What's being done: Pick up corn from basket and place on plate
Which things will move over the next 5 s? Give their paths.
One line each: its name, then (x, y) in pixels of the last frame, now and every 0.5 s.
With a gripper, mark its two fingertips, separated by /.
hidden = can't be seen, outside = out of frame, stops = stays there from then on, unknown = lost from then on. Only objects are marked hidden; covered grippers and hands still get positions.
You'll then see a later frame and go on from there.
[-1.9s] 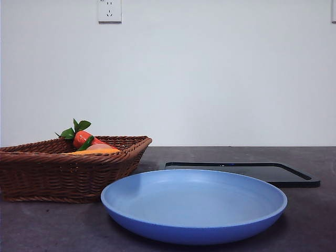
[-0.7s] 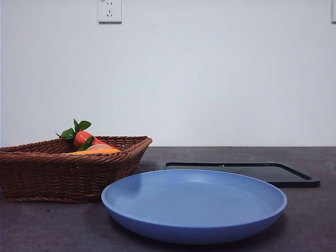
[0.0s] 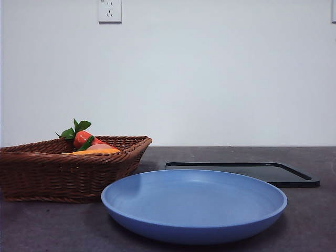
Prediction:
blue plate: (194, 206) (194, 206) (194, 206) (195, 205) (215, 197) (245, 167) (266, 128) (269, 121) (269, 119) (268, 117) (267, 125)
orange-yellow corn cob: (87, 164) (87, 164) (87, 164) (87, 164) (87, 164) (87, 164) (87, 164) (87, 164) (87, 164) (87, 164) (88, 149)
left gripper: outside outside outside outside outside (33, 34)/(2, 59) (73, 79)/(41, 93) (100, 132)/(70, 138) (103, 156)/(74, 159) (101, 168)/(80, 165) (103, 156)/(85, 150)
right gripper: outside (269, 134)/(294, 153) (252, 184)/(274, 197) (263, 199)/(269, 203) (275, 181)/(281, 185) (302, 148)/(308, 152) (327, 112)/(332, 117) (330, 106)/(335, 111) (328, 104)/(334, 109) (325, 102)/(332, 107) (324, 109)/(330, 114)

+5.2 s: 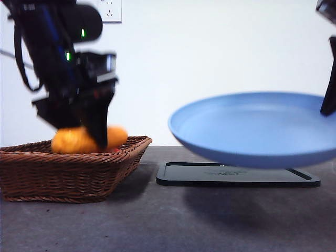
blue plate: (266, 130) (238, 168) (226, 163) (227, 166) (227, 158) (221, 150) (218, 164) stops
orange-yellow corn cob: (89, 141) (136, 81) (189, 124) (207, 151) (228, 153) (226, 146) (221, 159) stops
left gripper: (104, 146)/(86, 140) (153, 78)/(129, 85) (208, 121)/(175, 128) (216, 107)/(181, 119) (211, 43)/(182, 69) (197, 28)/(170, 55) (196, 28)/(169, 56) (196, 29)/(168, 56) (190, 33)/(170, 53) (182, 41)/(178, 43) (197, 29)/(194, 31)
right gripper: (324, 114)/(330, 119) (294, 161)/(299, 164) (283, 157)/(288, 161) (284, 158)/(289, 161) (279, 149)/(284, 152) (267, 146)/(271, 148) (259, 159)/(266, 163) (263, 117)/(281, 128) (283, 21)/(298, 33) (292, 18)/(296, 21) (295, 20)/(299, 23)

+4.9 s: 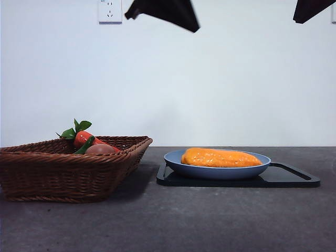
right gripper: (296, 20)/(300, 23) (293, 20)/(297, 23) (284, 18)/(288, 21) (273, 14)/(277, 17) (261, 7)/(264, 10) (255, 1)/(258, 3) outside outside outside outside outside

